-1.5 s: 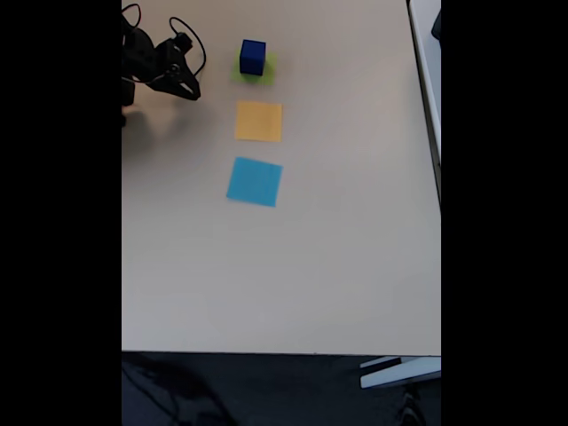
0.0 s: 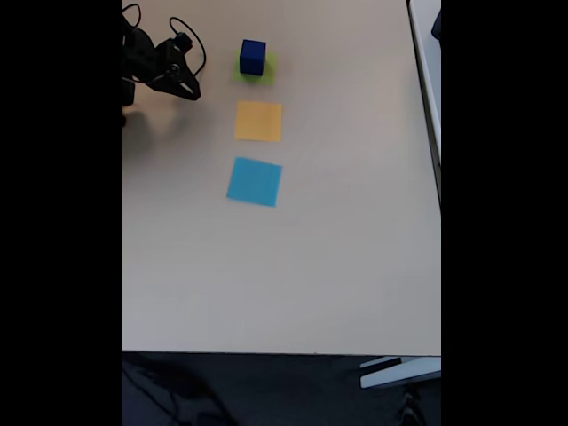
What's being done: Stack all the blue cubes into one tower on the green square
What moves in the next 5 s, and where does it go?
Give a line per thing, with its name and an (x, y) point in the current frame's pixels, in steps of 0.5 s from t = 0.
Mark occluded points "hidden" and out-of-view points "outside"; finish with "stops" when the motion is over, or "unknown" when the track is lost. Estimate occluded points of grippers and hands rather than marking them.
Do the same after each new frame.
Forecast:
small blue cube: hidden hidden hidden hidden hidden hidden (267, 102) (258, 111) stops

